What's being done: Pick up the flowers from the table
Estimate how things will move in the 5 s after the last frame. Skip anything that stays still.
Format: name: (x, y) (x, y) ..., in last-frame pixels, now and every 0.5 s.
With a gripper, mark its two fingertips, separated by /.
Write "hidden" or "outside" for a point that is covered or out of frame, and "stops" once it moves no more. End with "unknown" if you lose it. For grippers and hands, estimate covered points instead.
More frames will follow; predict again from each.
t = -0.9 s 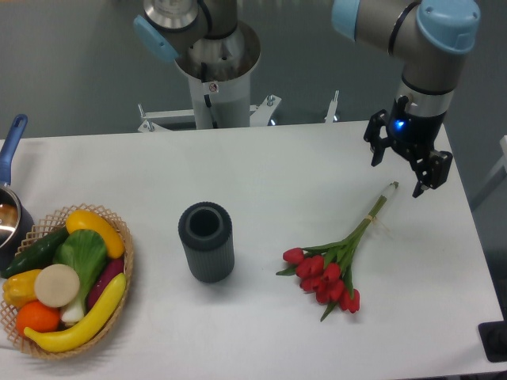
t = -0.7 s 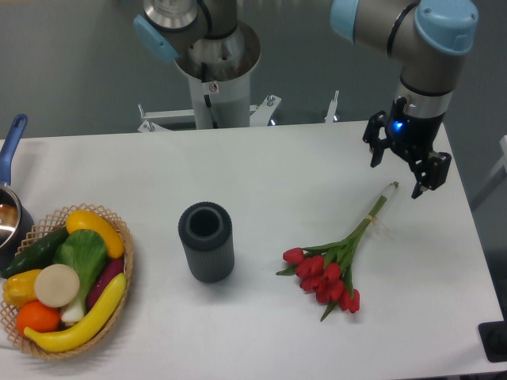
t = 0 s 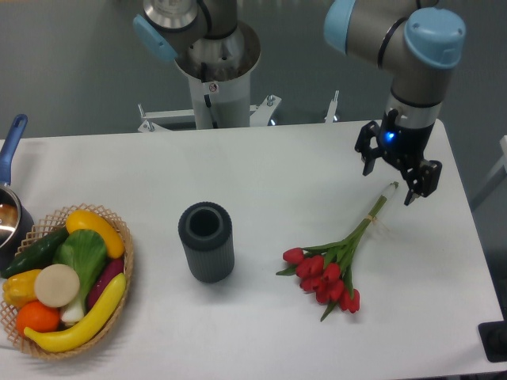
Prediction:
bouquet of red tulips: (337, 258) (337, 258) (337, 258) (337, 258) (337, 258) (337, 258) (338, 258) (339, 259) (344, 261) (347, 257) (327, 263)
gripper: (406, 200)/(368, 174) (381, 230)/(345, 202) (373, 251)/(337, 226) (363, 256)/(329, 230) (360, 255)/(327, 230) (367, 257)/(334, 232) (361, 255)/(338, 238) (359, 253)/(344, 243) (363, 254)/(350, 245) (373, 246)/(359, 237) (355, 253)/(340, 244)

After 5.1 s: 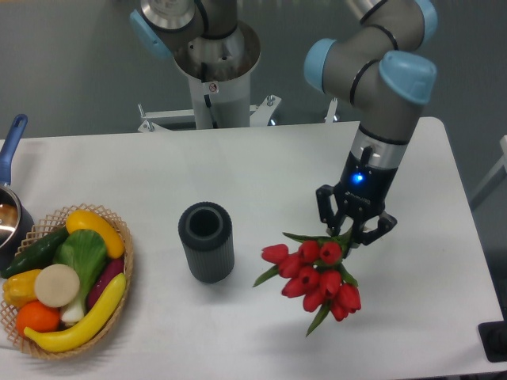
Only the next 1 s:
bouquet of red tulips: (322, 264) (314, 258) (328, 239)
gripper: (347, 254)/(331, 245) (334, 254)/(316, 244) (345, 243)/(325, 232)

